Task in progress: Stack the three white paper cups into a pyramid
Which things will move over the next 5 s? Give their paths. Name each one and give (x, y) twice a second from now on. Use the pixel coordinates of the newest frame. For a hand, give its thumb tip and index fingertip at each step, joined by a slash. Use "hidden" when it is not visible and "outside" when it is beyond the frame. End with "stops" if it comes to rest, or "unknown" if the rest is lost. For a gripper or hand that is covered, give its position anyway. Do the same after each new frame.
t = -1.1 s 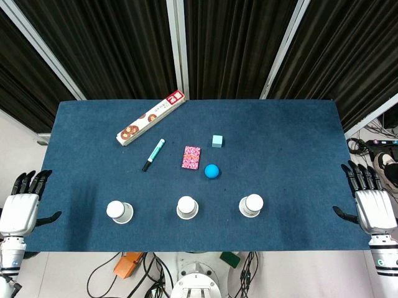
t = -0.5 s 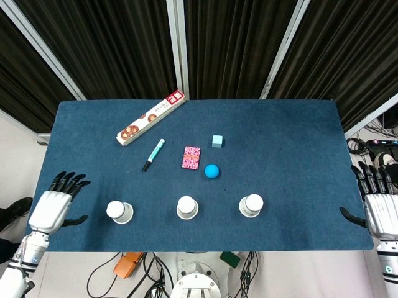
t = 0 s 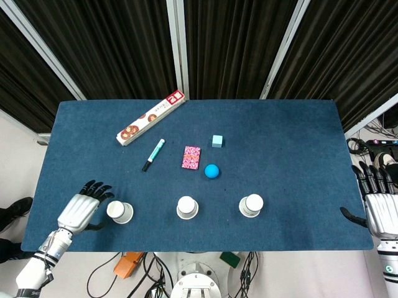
white paper cup: (120, 212) (127, 210) (148, 206) (164, 205) (165, 208) stops
white paper cup: (251, 206) (251, 206) (251, 206) (251, 206) (251, 206) (251, 206) (251, 206) (251, 206) (220, 196) (181, 201) (171, 204)
left robot hand: (104, 225)/(114, 196) (116, 220)/(124, 195) (139, 213)/(146, 191) (153, 212)/(163, 188) (150, 219)/(166, 188) (124, 205)/(131, 174) (102, 206)/(104, 173) (99, 206)/(101, 174) (90, 206)/(90, 175) (85, 207)/(84, 176) (83, 209)/(81, 178)
right robot hand: (341, 208)/(353, 166) (340, 208)/(352, 166) (342, 209)/(354, 167) (342, 210)/(354, 169) (336, 212)/(345, 169) (288, 219)/(277, 181) (260, 213)/(245, 186) (256, 212)/(245, 192) (228, 204)/(214, 185) (189, 207)/(173, 188) (179, 208)/(161, 189)

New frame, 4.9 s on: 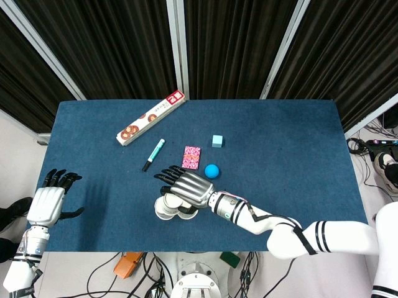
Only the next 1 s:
left robot hand: (83, 209)/(81, 178) (82, 209)/(80, 178) (74, 207)/(70, 175)
right robot hand: (178, 209)/(162, 191) (180, 206)/(157, 183) (237, 193)/(221, 160)

